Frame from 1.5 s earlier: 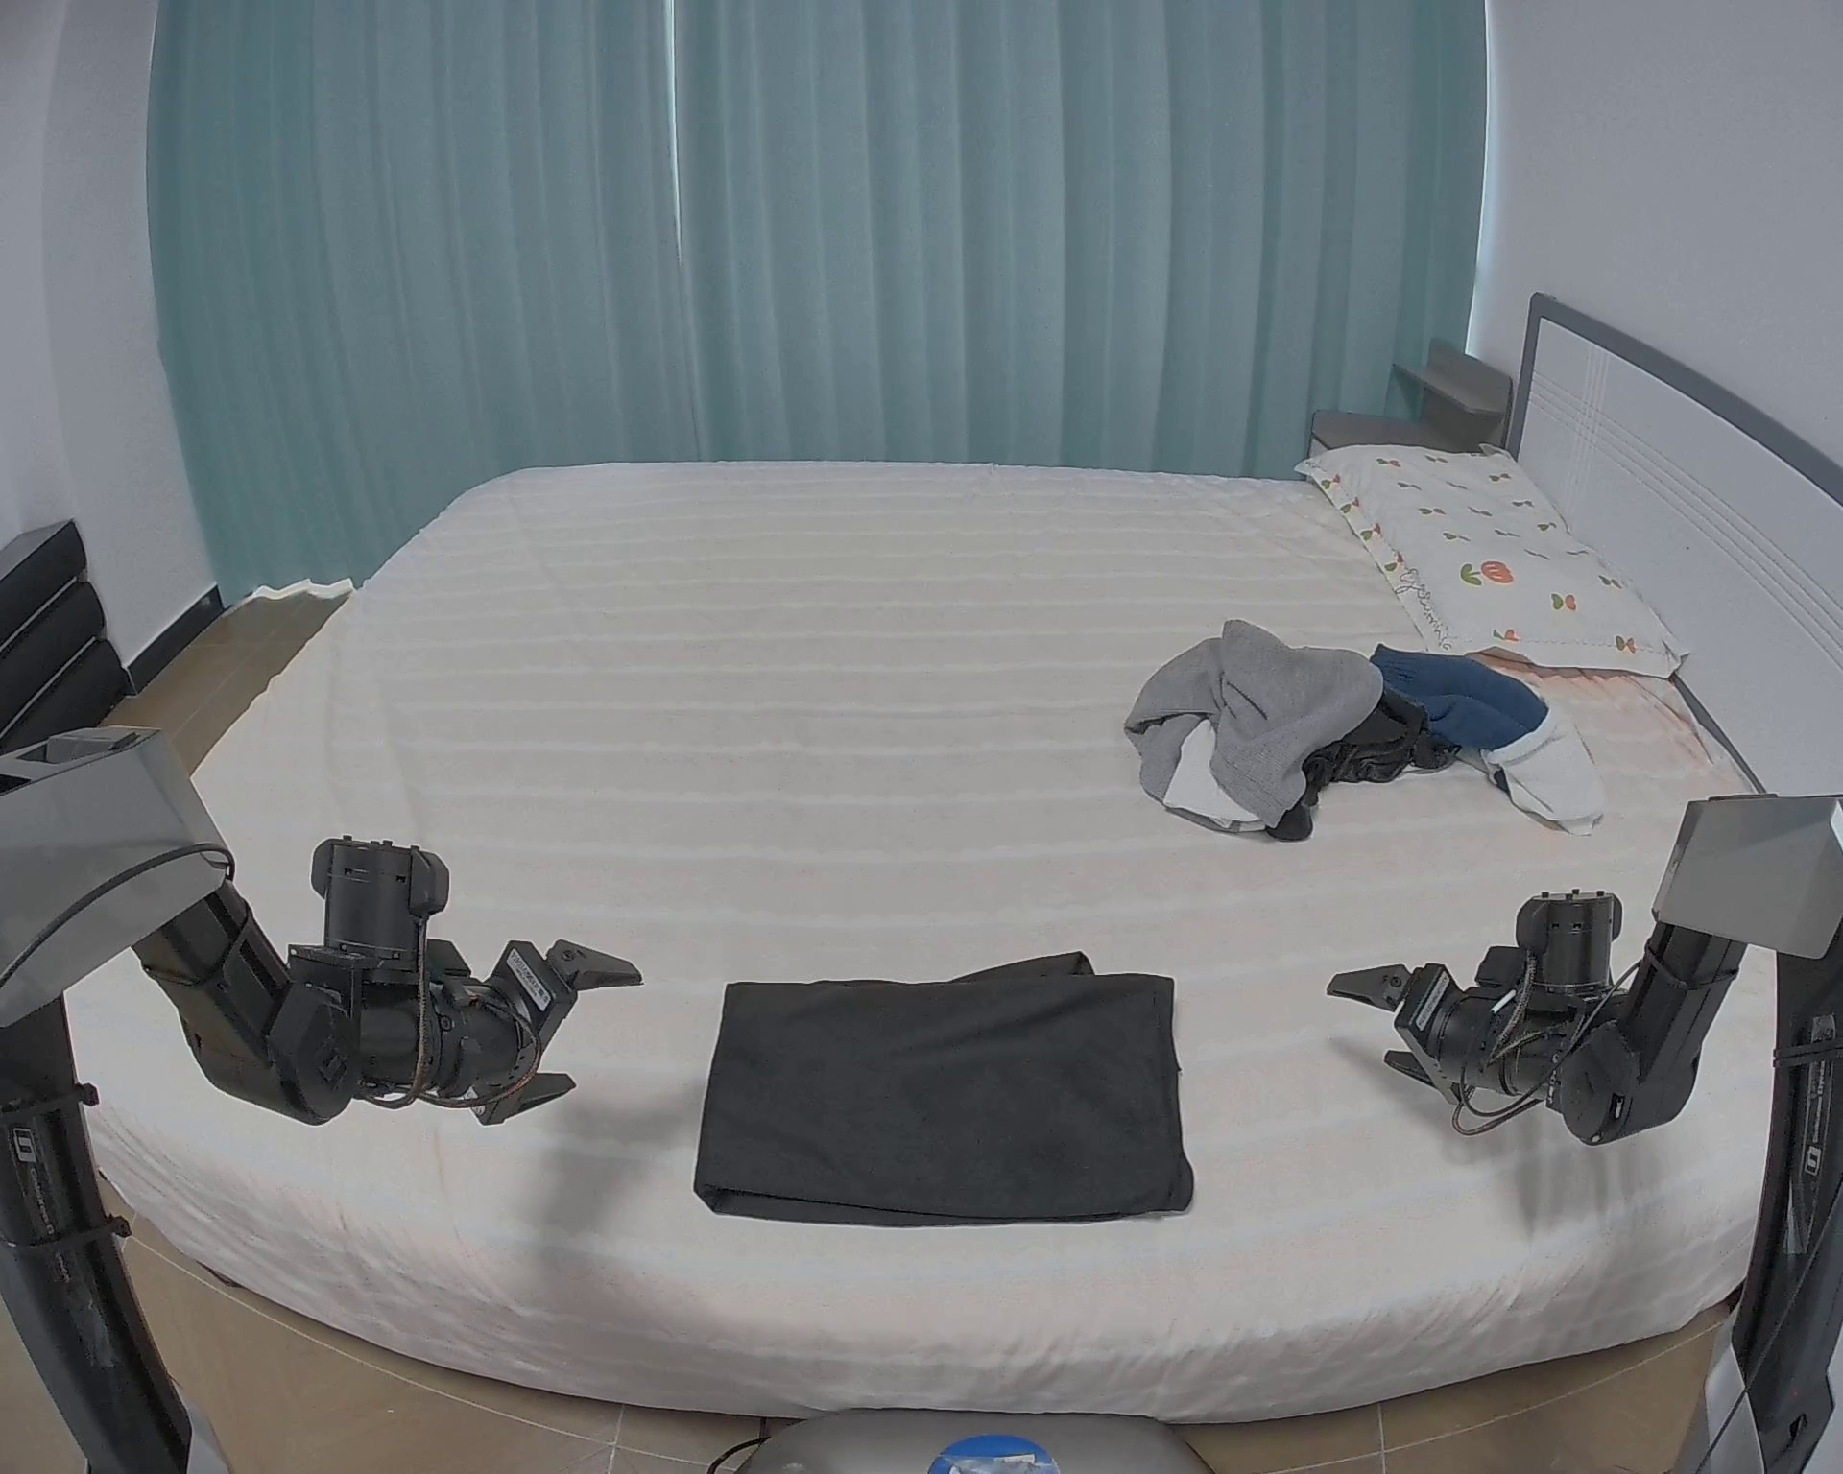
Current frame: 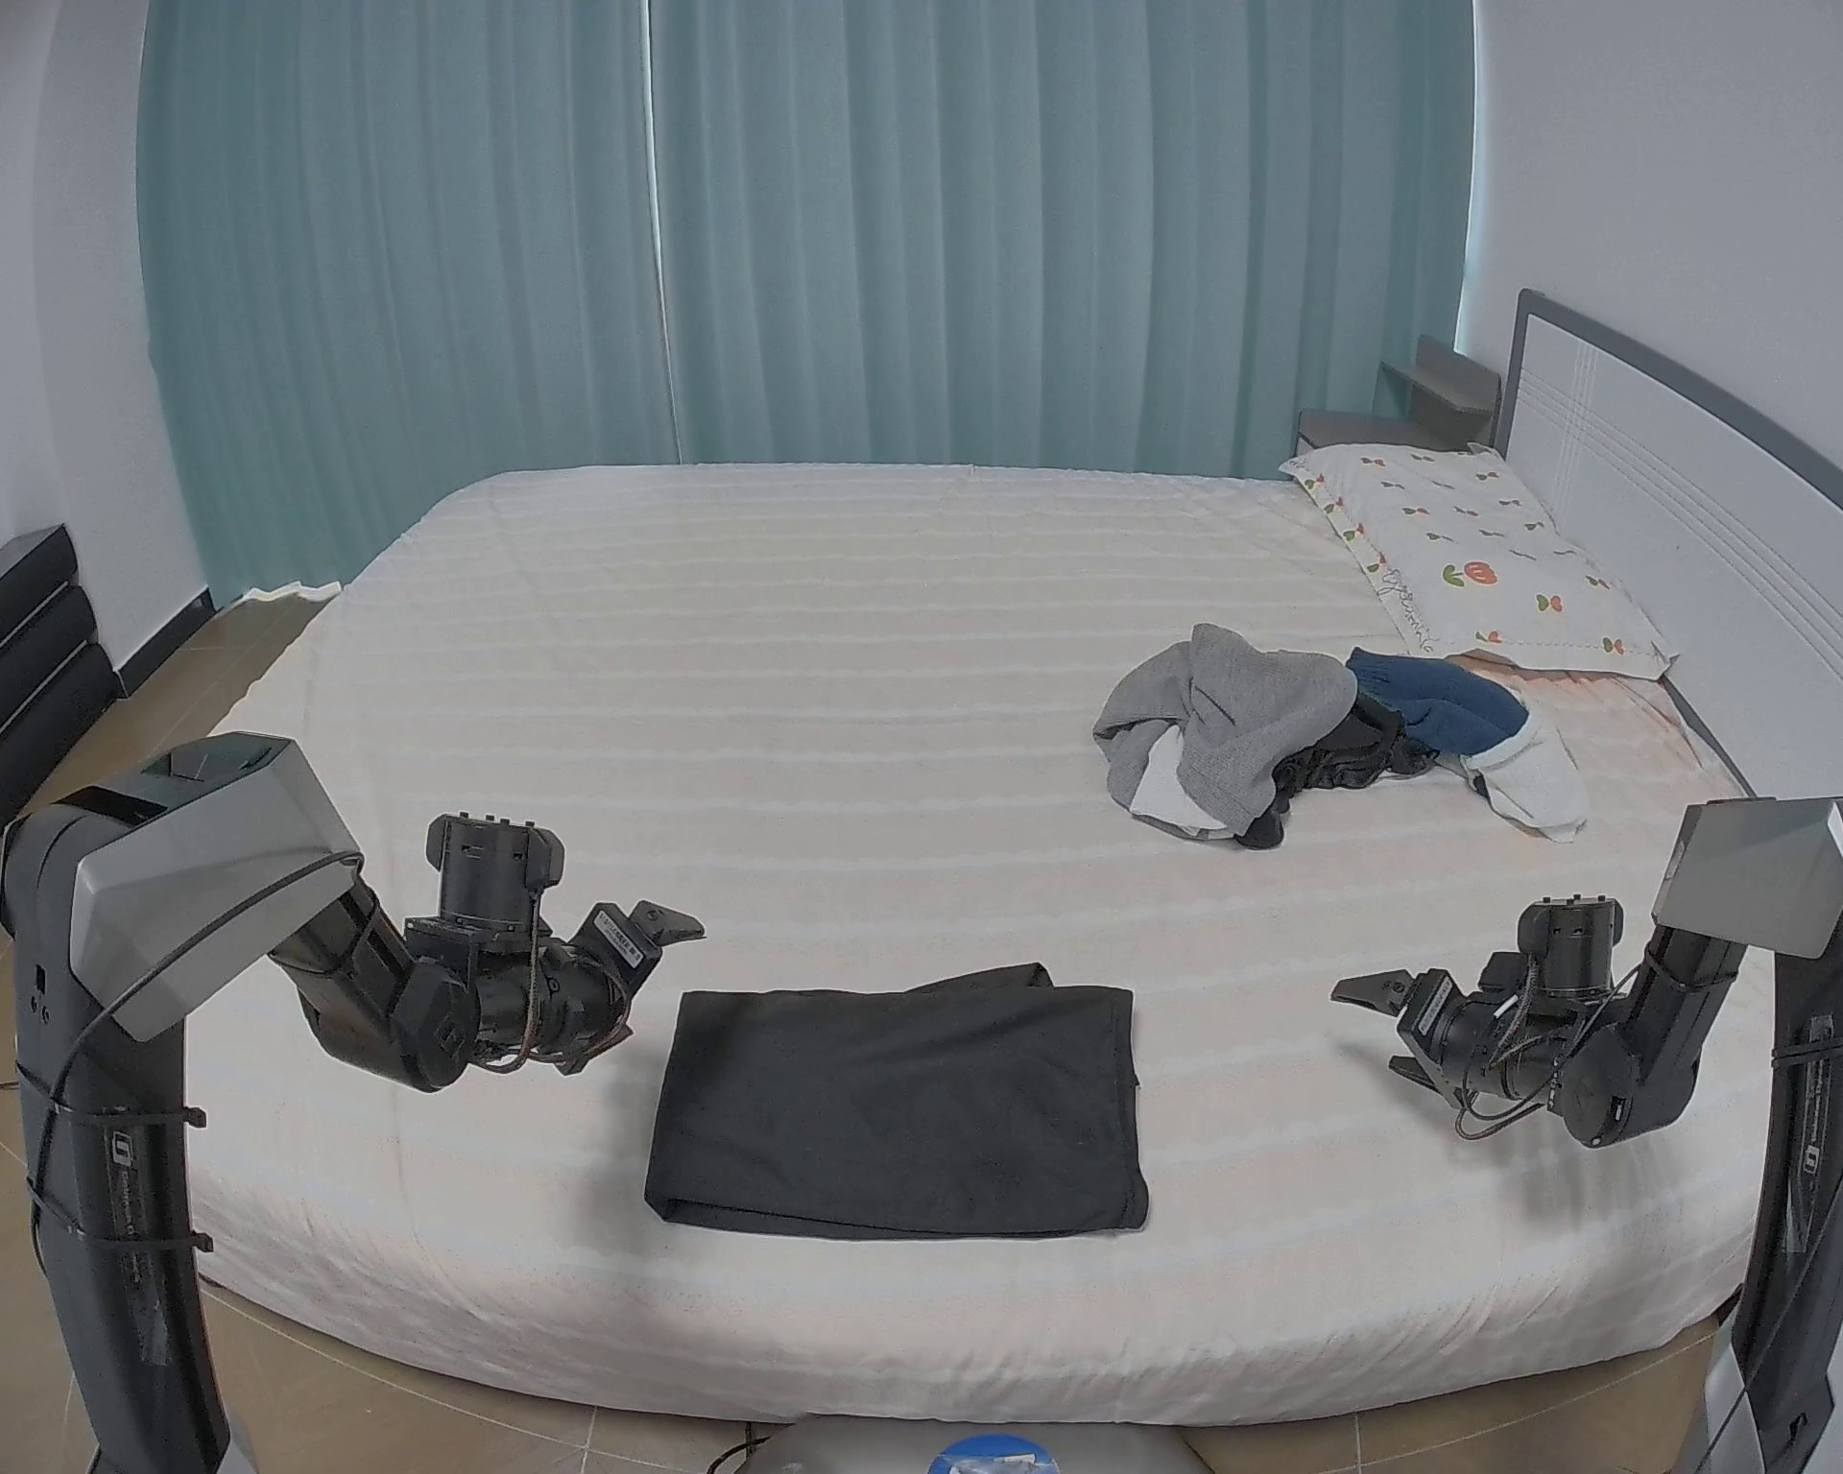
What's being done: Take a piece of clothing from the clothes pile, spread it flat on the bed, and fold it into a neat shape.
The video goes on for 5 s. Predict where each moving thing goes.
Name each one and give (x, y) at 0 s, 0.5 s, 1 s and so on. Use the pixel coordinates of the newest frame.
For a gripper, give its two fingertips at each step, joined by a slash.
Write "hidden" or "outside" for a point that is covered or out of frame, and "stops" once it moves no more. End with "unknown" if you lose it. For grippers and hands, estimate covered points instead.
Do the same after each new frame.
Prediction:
black folded garment: (898, 1108) (918, 1129) (938, 1151) stops
robot's left gripper: (622, 1027)/(691, 932) (618, 1027)/(687, 933) (618, 1035)/(701, 955) (679, 1068)/(778, 1010) (687, 1074)/(789, 1022) (719, 1051)/(737, 1042) (719, 1040)/(725, 1037) (710, 1042)/(716, 1040) (703, 1044)/(709, 1041) (659, 1072)/(759, 1016) (682, 1105)/(781, 1065)
robot's right gripper: (1338, 981)/(1392, 1050) (1336, 982)/(1391, 1052) (1298, 985)/(1360, 1052) (1196, 978)/(1264, 1042) (1142, 969)/(1215, 1029) (1121, 988)/(1200, 1042) (1120, 991)/(1193, 1035) (1166, 994)/(1171, 996) (1168, 980)/(1173, 982) (1155, 932)/(1228, 1001) (1258, 928)/(1307, 1014)

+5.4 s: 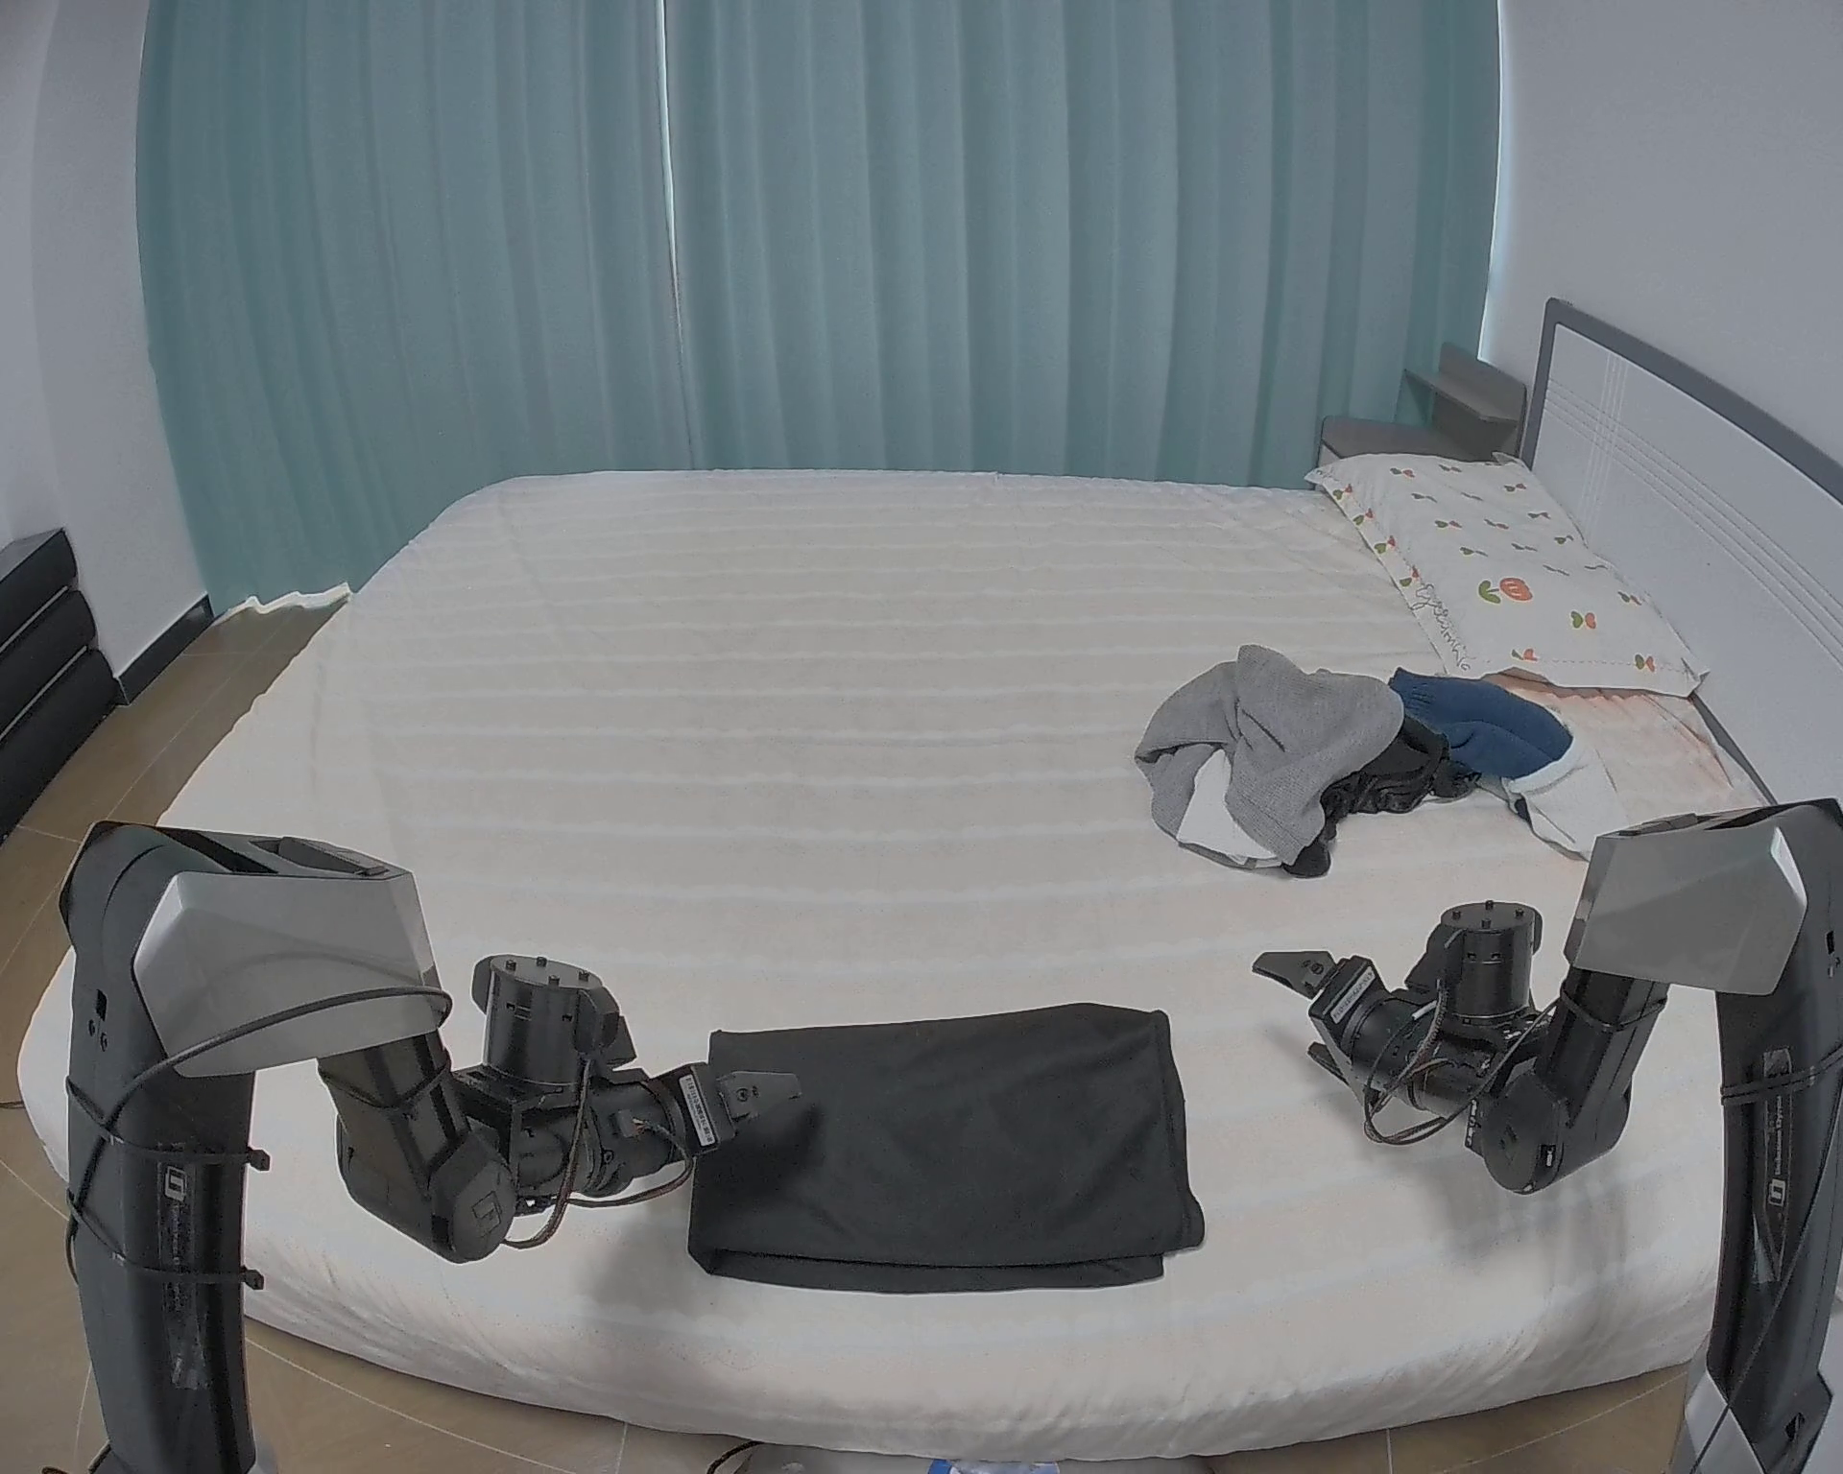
black folded garment: (947, 1149) (945, 1114) (945, 1111) (945, 1111) (948, 1112) (953, 1113) (956, 1114) (959, 1117) (962, 1123) (973, 1134) (973, 1143)
robot's left gripper: (690, 1124)/(792, 1088) (694, 1095)/(796, 1059) (700, 1100)/(805, 1066) (741, 1084)/(749, 1082) (733, 1079)/(740, 1076) (731, 1079)/(738, 1076) (727, 1076)/(734, 1073) (728, 1083)/(735, 1080) (729, 1091)/(737, 1088) (740, 1107)/(747, 1104) (693, 1130)/(802, 1092)

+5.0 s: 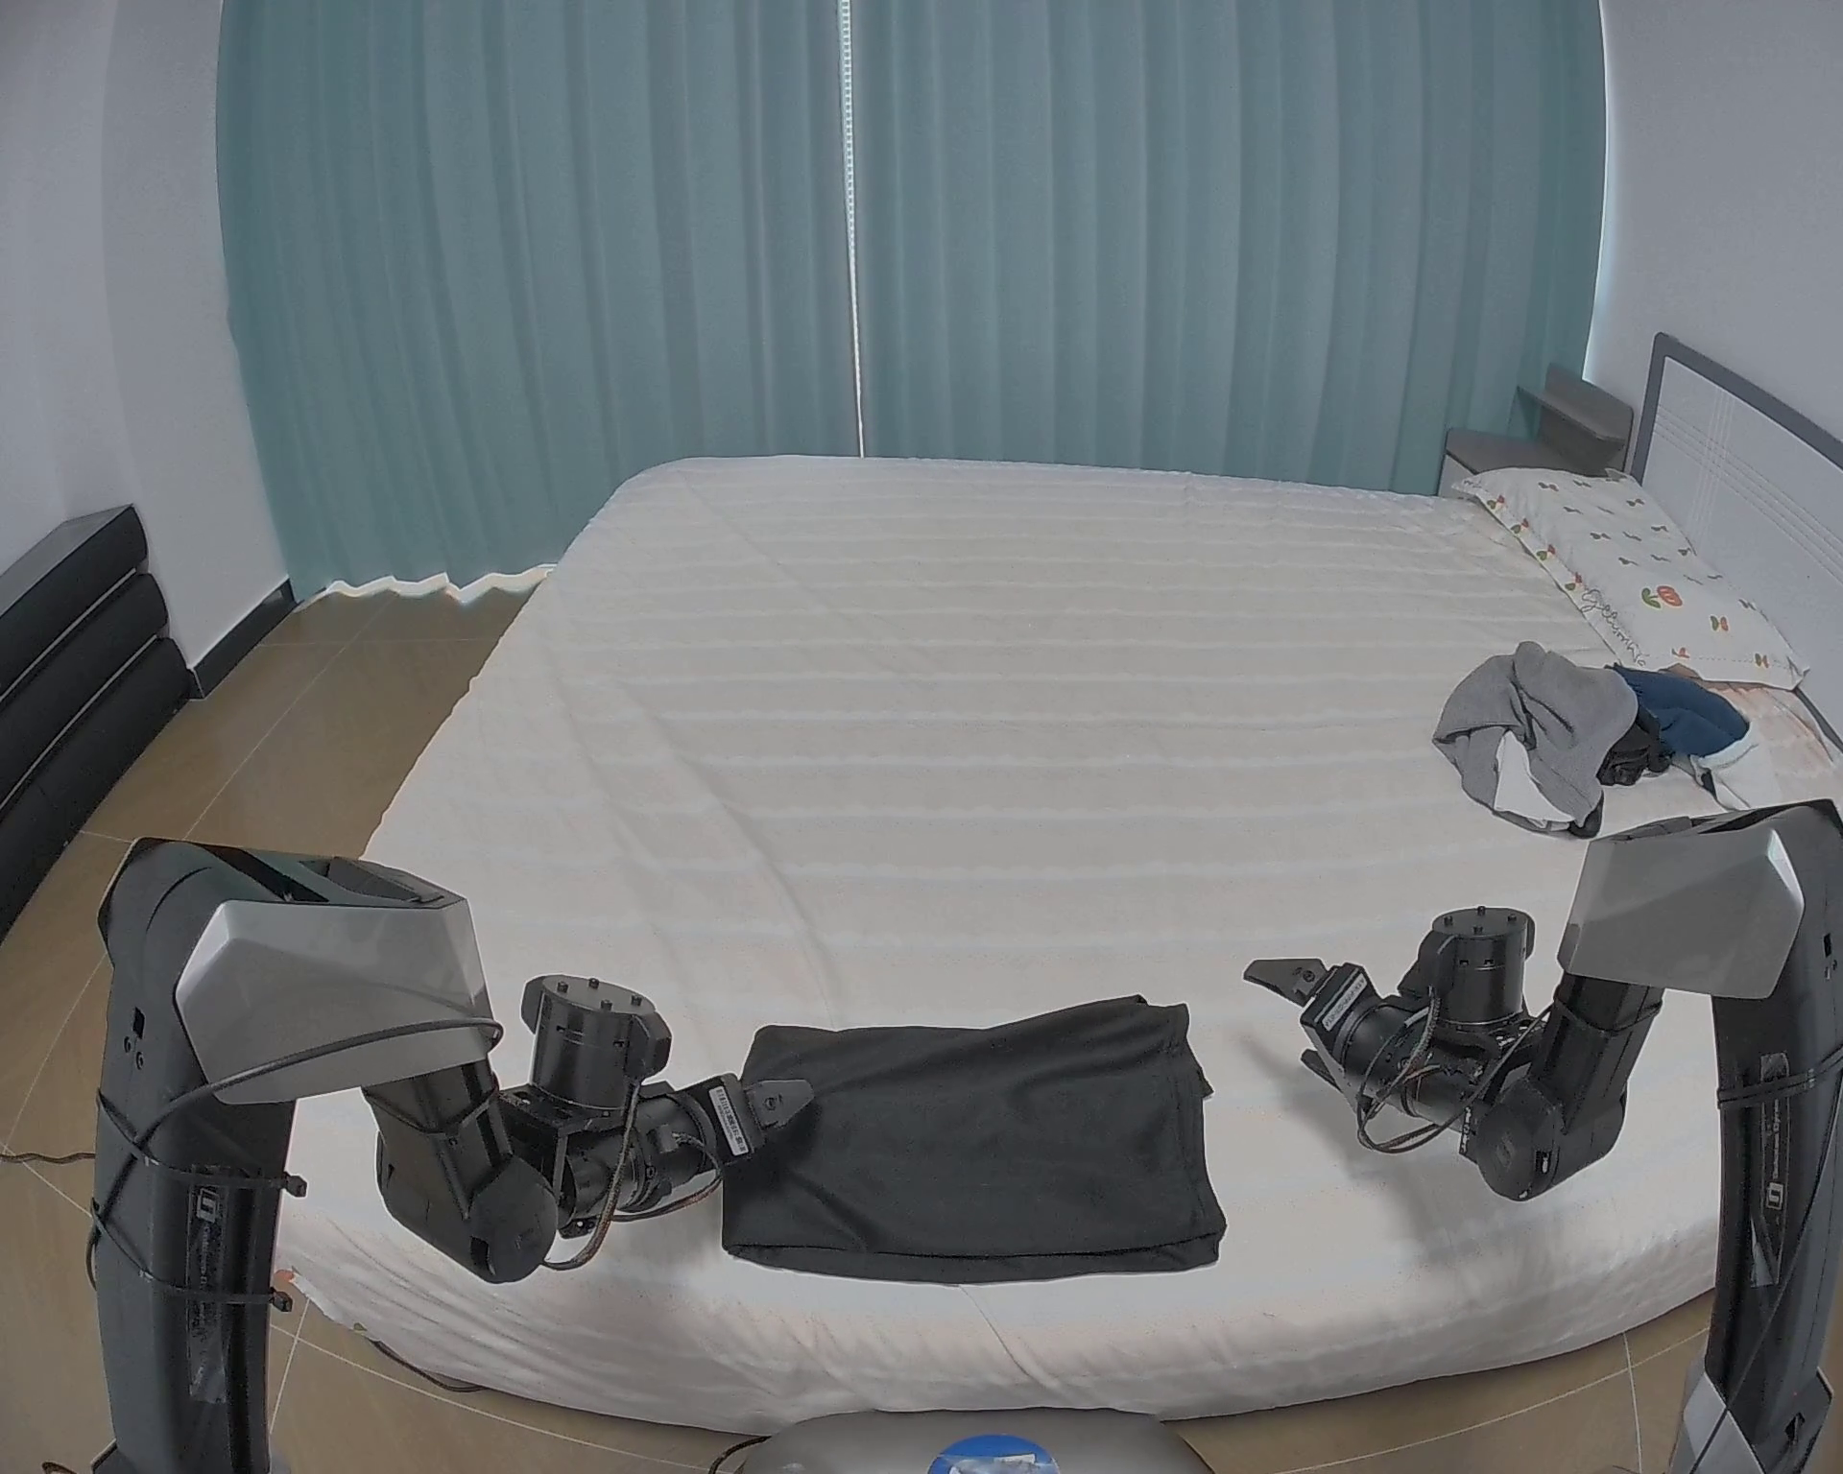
robot's left gripper: (693, 1130)/(802, 1092) (649, 1097)/(750, 1049) (577, 998)/(676, 932) (415, 895)/(531, 824) (197, 878)/(314, 810) (4, 997)/(108, 967) outside outside (3, 1191)/(113, 1217) (94, 1229)/(224, 1303) (94, 1229)/(225, 1304)
robot's right gripper: (1256, 958)/(1308, 1042) (1237, 975)/(1292, 1055) (1237, 948)/(1312, 1020) (1338, 901)/(1442, 945) (1592, 979)/(1684, 983) (1741, 1167)/(1824, 1142) (1832, 1196)/outside (1818, 1163)/outside (1722, 1250)/(1822, 1188) stops

